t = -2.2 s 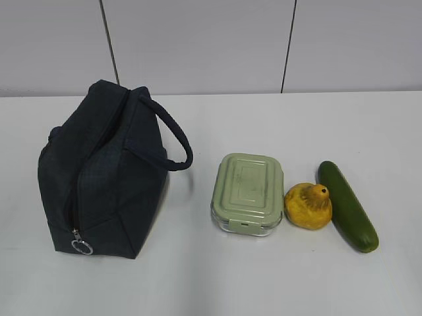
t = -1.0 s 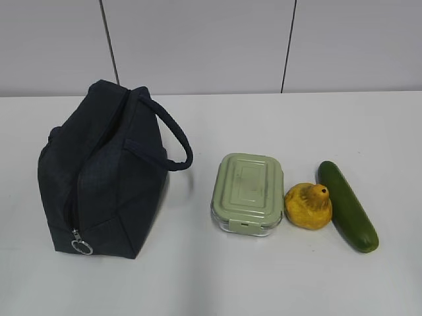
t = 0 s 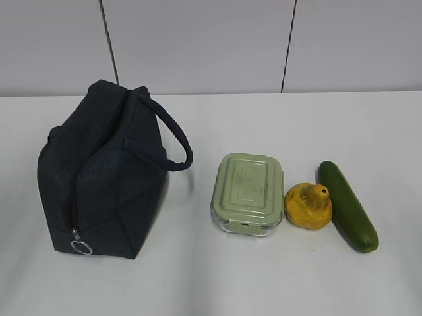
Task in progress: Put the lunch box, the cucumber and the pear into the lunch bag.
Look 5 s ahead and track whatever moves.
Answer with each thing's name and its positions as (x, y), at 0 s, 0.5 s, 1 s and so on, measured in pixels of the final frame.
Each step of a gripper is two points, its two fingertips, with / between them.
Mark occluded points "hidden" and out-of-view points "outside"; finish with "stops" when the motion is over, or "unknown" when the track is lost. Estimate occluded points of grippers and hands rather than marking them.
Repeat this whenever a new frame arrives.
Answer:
green cucumber: (348, 207) (348, 207) (348, 207) (348, 207) (348, 207) (349, 207) (350, 208) (351, 209) (342, 171) (244, 117) (143, 111)
robot's left gripper: outside (22, 153)/(37, 155) (42, 149)/(61, 152) (58, 164)/(73, 166) (67, 166)/(67, 166) (67, 166)/(67, 166) (67, 163)/(67, 163) (67, 163)/(67, 163) (66, 163)/(67, 163) (67, 162)/(67, 162) (71, 161)/(71, 161)
robot's right gripper: outside outside (391, 158)/outside (361, 162)/(394, 158) (341, 158)/(371, 155) (322, 158)/(350, 157) (318, 169)/(345, 168) (322, 182)/(342, 181) (328, 147)/(349, 146) (220, 64)/(240, 73) (99, 39)/(124, 52)

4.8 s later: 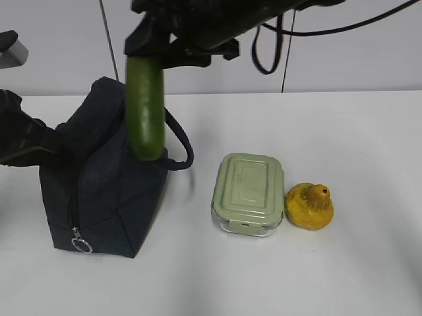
dark blue lunch bag: (105, 171) (109, 172) (113, 173) (116, 173) (115, 174) stops
green cucumber: (145, 105) (141, 116) (137, 127) (132, 137) (125, 143) (104, 184) hidden hidden hidden hidden hidden
yellow pear: (309, 206) (309, 206) (309, 206) (309, 206) (309, 206) (309, 206) (309, 206) (309, 206) (309, 206) (285, 179) (232, 117)
robot's left gripper: (70, 160)/(71, 160) (72, 161)/(72, 161) (75, 160)/(75, 160) (78, 157)/(79, 157) stops
robot's right gripper: (137, 46)/(161, 57) (89, 22)/(112, 37) (100, 66)/(123, 70) (115, 117)/(138, 114) (113, 96)/(147, 92) (245, 120)/(278, 111) (297, 182)/(325, 168) (301, 193)/(328, 178) (304, 195)/(321, 186) (309, 194)/(321, 187) (310, 146)/(323, 139)

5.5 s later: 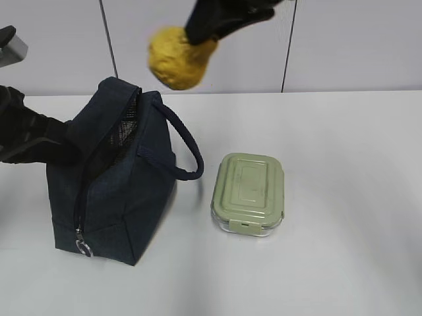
lunch box with green lid: (248, 194) (248, 194) (248, 194) (248, 194) (248, 194) (248, 194) (248, 194) (248, 194) (248, 194) (247, 193) (251, 182)
robot's right gripper: (182, 32)/(197, 32) (116, 104)/(131, 101) (101, 103)/(133, 95) (226, 118)/(253, 112) (277, 175)/(301, 183) (279, 168)/(298, 186) (270, 176)/(286, 194) (264, 181)/(278, 201) (260, 187)/(275, 204) (262, 188)/(273, 200) (262, 189)/(271, 200)

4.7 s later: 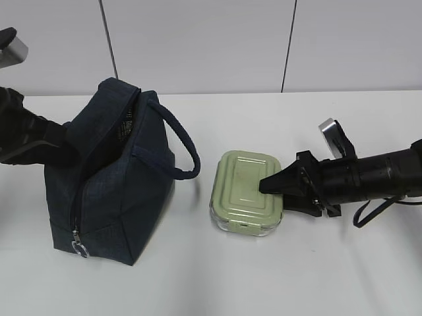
dark blue lunch bag: (110, 174) (110, 174) (110, 174) (111, 174) (115, 174) (122, 174) (121, 174) (116, 174) (115, 173) (131, 170) (152, 168)
lunch box with green lid: (247, 193) (254, 174) (246, 70) (159, 76) (125, 103) (154, 145) (147, 157) (130, 164) (130, 163) (147, 163) (168, 162)
robot's left gripper: (76, 159)/(76, 159) (76, 159)/(76, 159) (76, 159)/(76, 159) (76, 159)/(76, 159) (75, 158)/(75, 158) (76, 158)/(76, 158) (76, 157)/(76, 157) (75, 157)/(75, 157) (75, 157)/(75, 157) (75, 157)/(75, 157) (86, 147)/(86, 147)
robot's right gripper: (262, 188)/(272, 199) (269, 170)/(278, 180) (263, 69)/(273, 78) (133, 41)/(154, 48) (139, 104)/(160, 108) (169, 135)/(191, 137) (146, 137)/(168, 138) (125, 123)/(159, 123) (150, 121)/(184, 117) (158, 150)/(172, 148) (191, 144)/(191, 144)

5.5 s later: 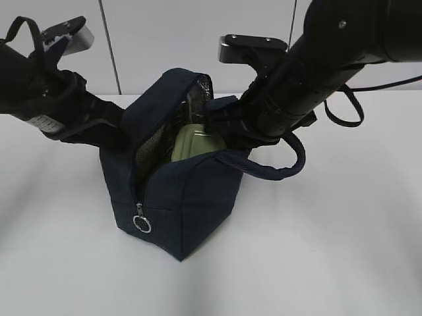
dark blue lunch bag: (175, 165) (180, 168) (185, 171) stops
lunch box with green lid: (191, 161) (196, 163) (193, 171) hidden (193, 171) stops
robot's left gripper: (127, 145)/(127, 145) (127, 147)/(133, 147) (103, 113)/(120, 114) (69, 105)/(88, 108) (72, 116)/(90, 120) (73, 120)/(90, 124) stops
robot's right gripper: (230, 146)/(231, 146) (227, 144)/(239, 143) (214, 102)/(251, 94) (167, 191)/(204, 161) (144, 275)/(168, 245) (132, 265)/(157, 245) (128, 259)/(152, 240) (135, 251)/(150, 240) (138, 245)/(149, 237) (140, 239)/(140, 239) (137, 199)/(137, 199)

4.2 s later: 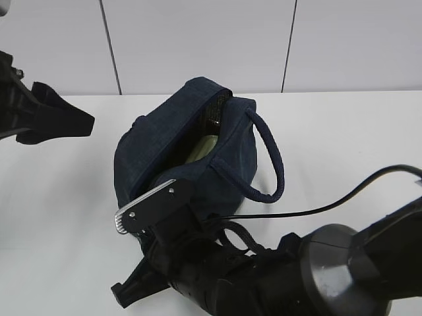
robot's left gripper: (74, 122)/(90, 126) (74, 122)/(90, 125) (70, 124)/(85, 130) (71, 133)/(82, 138) (113, 150)/(117, 155) (111, 153)/(116, 158) (116, 154)/(121, 159) (136, 170)/(137, 170) (137, 172)/(138, 172) (133, 175)/(134, 175) (132, 179)/(132, 180)
robot's right gripper: (144, 241)/(145, 240) (132, 219)/(132, 219) (133, 173)/(133, 173) (139, 143)/(139, 143) (137, 144)/(137, 144) (137, 146)/(137, 146) (137, 146)/(137, 146) (137, 148)/(137, 148) (150, 124)/(150, 124) (205, 79)/(205, 79) (238, 61)/(238, 61)

